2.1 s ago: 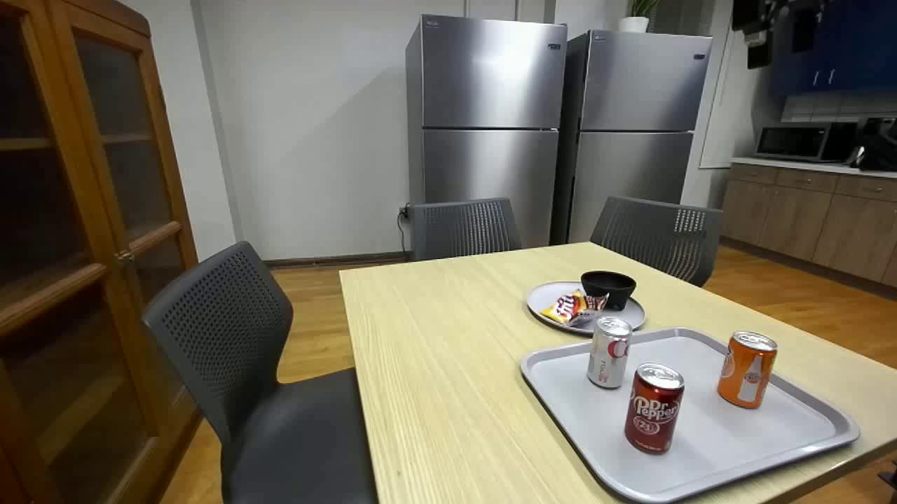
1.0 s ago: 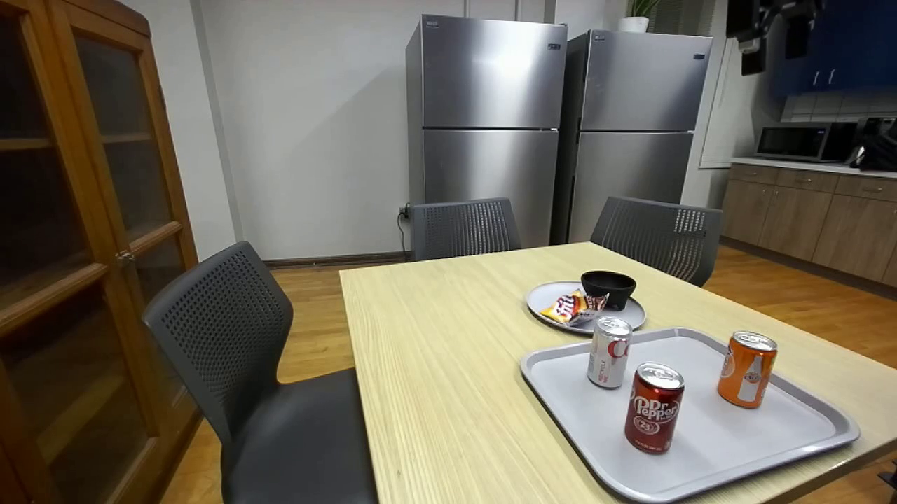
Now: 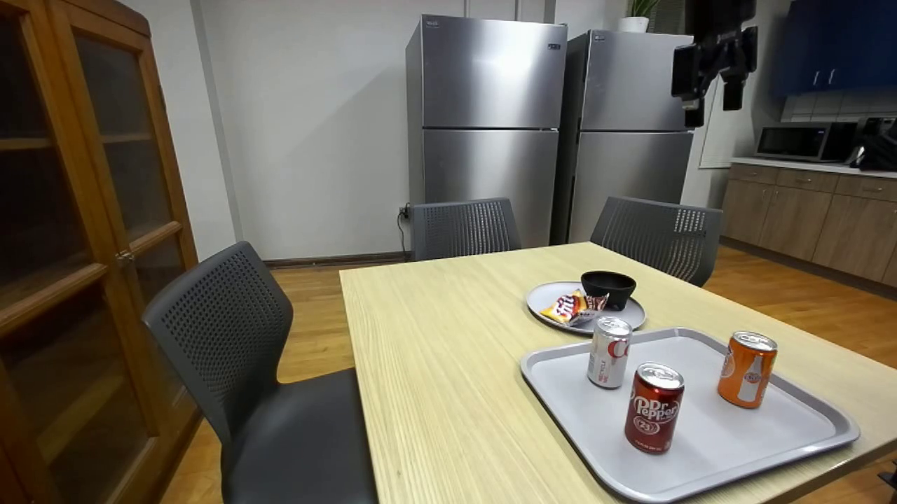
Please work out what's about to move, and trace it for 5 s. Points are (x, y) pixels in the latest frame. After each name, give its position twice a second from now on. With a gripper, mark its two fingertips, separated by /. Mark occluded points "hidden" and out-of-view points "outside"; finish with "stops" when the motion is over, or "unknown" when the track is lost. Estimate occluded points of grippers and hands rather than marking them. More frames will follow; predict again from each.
gripper: (730, 109)/(698, 125) (708, 135)/(679, 151) (685, 157)/(658, 174) (667, 180)/(640, 197) (653, 201)/(627, 218) (639, 223)/(615, 240) (622, 241)/(599, 259) (610, 258)/(587, 276) (605, 271)/(582, 288) (601, 280)/(576, 297) (599, 286)/(574, 302)

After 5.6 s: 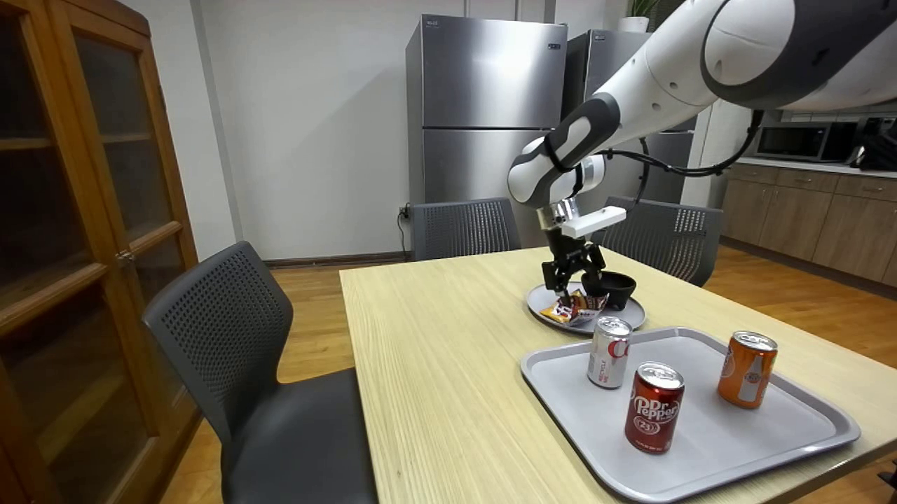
yellow and brown snack bag: (573, 308) (573, 308) (570, 303) (567, 296) (563, 290) (542, 283) (521, 291) (500, 303) (504, 322) stops
gripper: (597, 292)/(571, 307) (595, 297)/(571, 310) (589, 308)/(580, 312) (587, 307)/(587, 308) (576, 287)/(576, 287) (556, 277)/(556, 277) (528, 285)/(527, 285) (512, 297)/(511, 297) (516, 303)/(512, 305) (526, 278)/(506, 289) (545, 244)/(517, 257)

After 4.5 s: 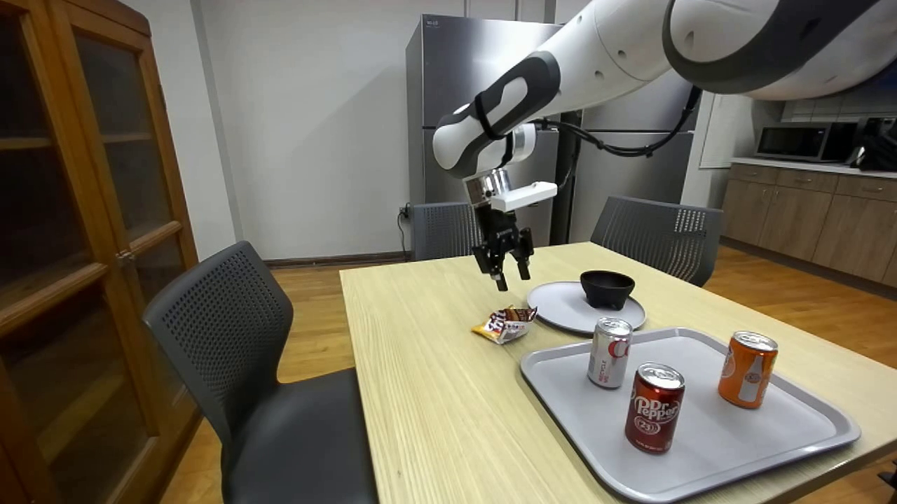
gripper: (525, 280)/(506, 291) (544, 245)/(516, 259) (569, 230)/(540, 243) (600, 231)/(571, 243) (619, 239)/(589, 251) (624, 239)/(594, 251) (623, 245)/(593, 257) (623, 255)/(592, 268) (620, 265)/(591, 278) (612, 273)/(583, 285) (603, 279)/(575, 291)

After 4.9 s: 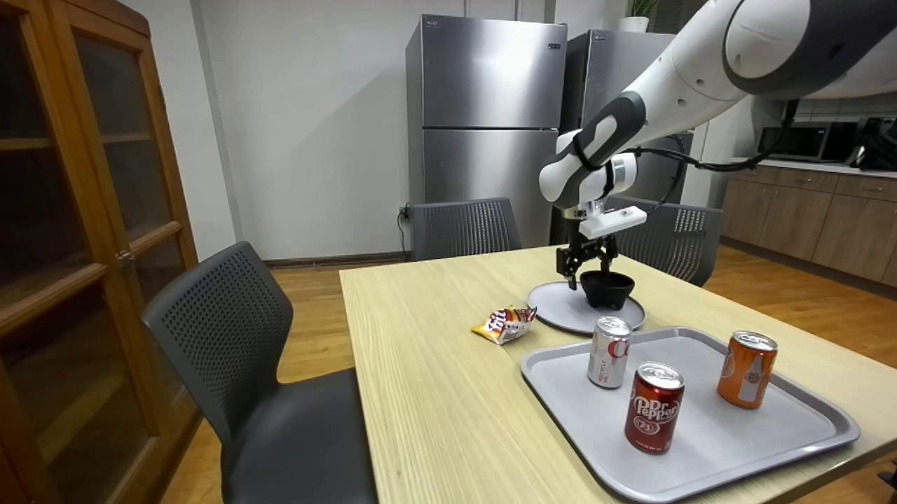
black bowl: (607, 290) (609, 285) (611, 281) (611, 274) (622, 267) (653, 273) (676, 284) (686, 290) stops
gripper: (605, 277)/(576, 290) (597, 284)/(580, 292) (591, 283)/(589, 284) (590, 276)/(587, 277) (603, 269)/(601, 270) (633, 274)/(630, 275) (656, 285)/(653, 286) (664, 290)/(662, 291) (677, 277)/(657, 283) (679, 256)/(647, 267) (672, 255)/(639, 266)

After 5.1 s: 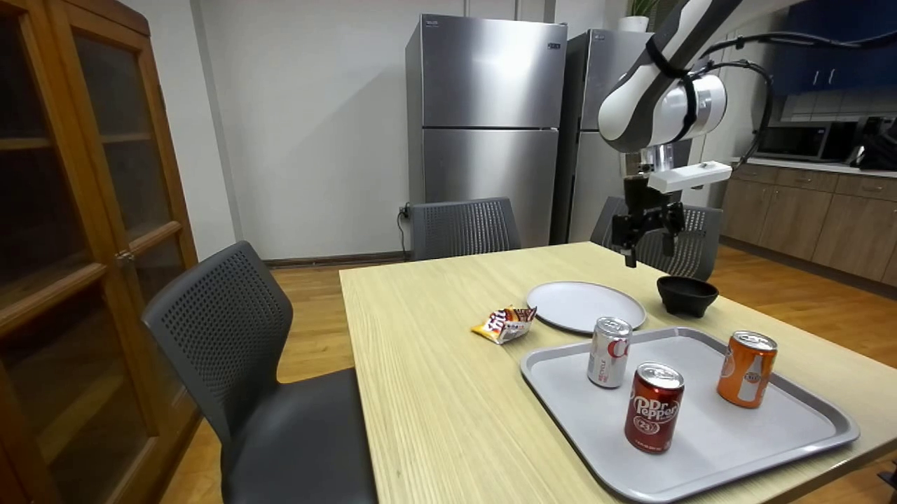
silver Diet Coke can: (608, 353) (608, 353) (608, 353) (608, 353) (608, 353) (608, 353) (608, 353) (608, 353) (608, 353) (605, 340) (600, 323)
gripper: (668, 256)/(635, 268) (650, 262)/(611, 274) (649, 266)/(609, 278) (647, 270)/(606, 280) (638, 284)/(597, 293) (624, 300)/(583, 311) (630, 322)/(588, 334) (634, 332)/(592, 344) (631, 332)/(590, 343) (622, 331)/(593, 338) (617, 307)/(588, 314)

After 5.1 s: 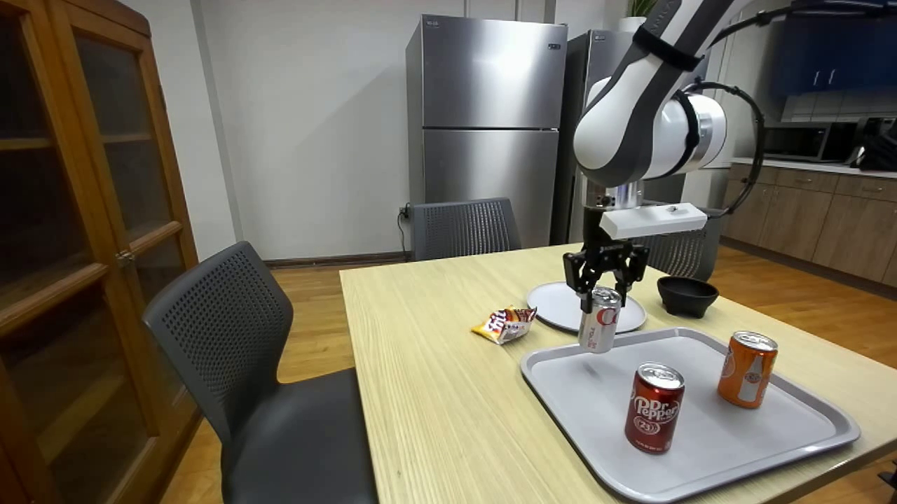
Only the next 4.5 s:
silver Diet Coke can: (600, 321) (595, 297) (582, 285) (574, 279) stops
gripper: (617, 305)/(588, 312) (613, 284)/(585, 288) (599, 273)/(572, 276) (590, 269)/(565, 272) (590, 272)/(565, 275) (587, 272)/(563, 275) (590, 268)/(559, 270) (587, 244)/(552, 247) (576, 232)/(541, 234) (565, 231)/(531, 233)

